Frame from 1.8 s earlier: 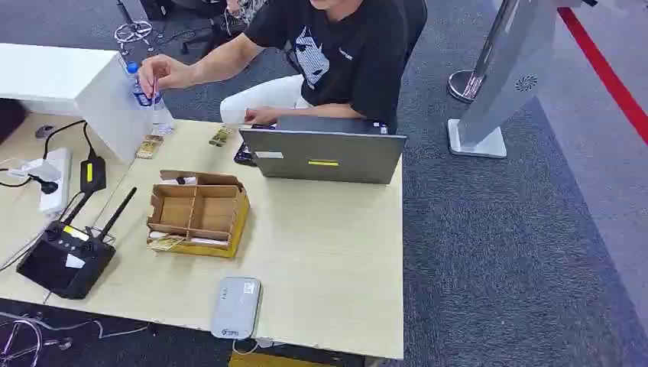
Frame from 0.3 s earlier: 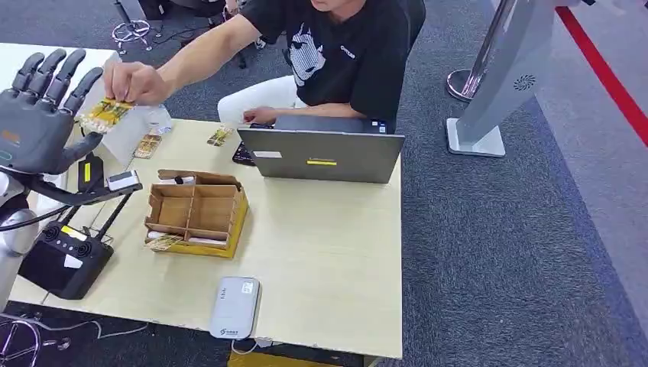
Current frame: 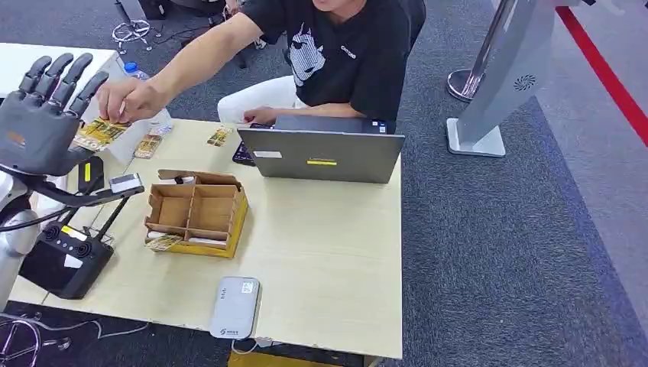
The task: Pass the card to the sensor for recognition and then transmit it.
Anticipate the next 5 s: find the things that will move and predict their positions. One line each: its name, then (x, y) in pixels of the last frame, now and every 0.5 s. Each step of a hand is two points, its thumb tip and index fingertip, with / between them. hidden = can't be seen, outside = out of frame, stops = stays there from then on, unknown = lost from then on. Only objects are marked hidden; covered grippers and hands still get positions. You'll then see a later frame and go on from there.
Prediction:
yellow printed card: (100, 133) (99, 126) (101, 124) (190, 249) (206, 263) (238, 268) (247, 272) (252, 276) (233, 221) (214, 166) (195, 112)
gold printed card: (220, 136) (220, 136) (220, 136) (220, 136) (201, 121) (180, 235) (198, 241) stops
left robot hand: (92, 151)/(104, 74) (90, 138)/(98, 116) (97, 135)/(101, 121) (178, 259)/(187, 244) (193, 271)/(204, 255) (233, 275)/(244, 262) (244, 277)/(256, 266) (250, 280)/(261, 268) (230, 225)/(239, 213) (211, 170)/(216, 159) (191, 116)/(193, 104)
human hand on the left: (124, 119)/(113, 120) (118, 112)/(108, 113) (191, 129)/(179, 130) (224, 133)/(216, 137) (201, 103)/(194, 112) (188, 224)/(185, 235) (194, 229)/(188, 247) (167, 127)/(157, 136) (172, 118)/(161, 126) (177, 110)/(166, 116) (181, 101)/(170, 105)

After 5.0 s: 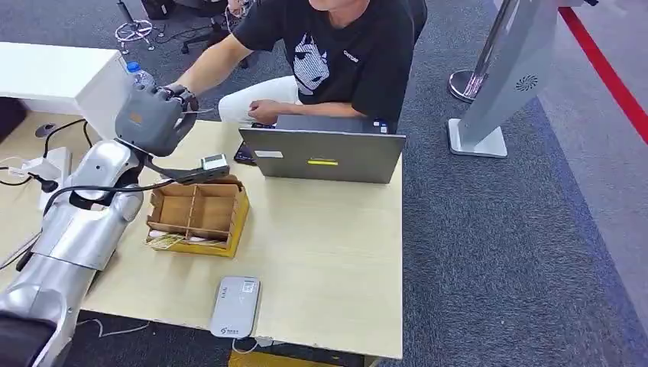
yellow printed card: (195, 112) (183, 108) (196, 126) (206, 139) (209, 140) (216, 145) stops
left robot hand: (191, 116)/(193, 104) (181, 114)/(184, 102) (187, 151)/(194, 119) (204, 197)/(217, 152) (224, 261)/(248, 222) (194, 284)/(216, 241) (180, 262)/(191, 213) (180, 262)/(190, 211) (197, 256)/(209, 207) (211, 251)/(223, 203) (207, 247)/(220, 207)
human hand on the left: (181, 101)/(170, 105) (190, 104)/(190, 115) (199, 118)/(193, 125) (206, 129)/(196, 134) (209, 132)/(199, 138) (215, 138)/(205, 144) stops

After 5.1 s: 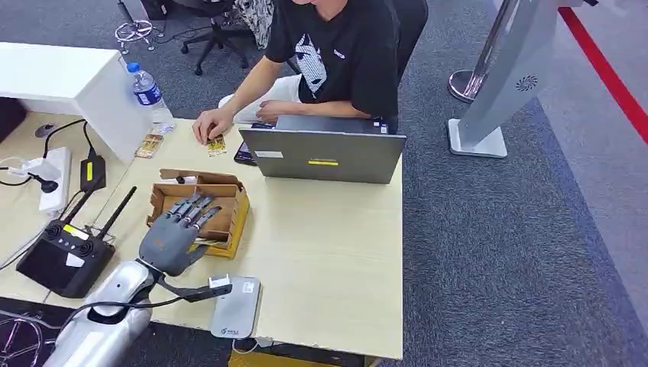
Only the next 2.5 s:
gold printed card: (206, 241) (206, 241) (198, 215) (177, 97) (168, 38) (162, 41)
left robot hand: (206, 246)/(219, 209) (209, 248)/(215, 236) (199, 221)/(203, 208) (175, 102)/(176, 89) (159, 42)/(158, 28) (154, 45)/(147, 22)
human hand on the left: (213, 137)/(204, 143) (213, 137)/(204, 143) (207, 131)/(199, 139) (185, 92)/(180, 102) (169, 30)/(162, 26) (165, 30)/(164, 49)

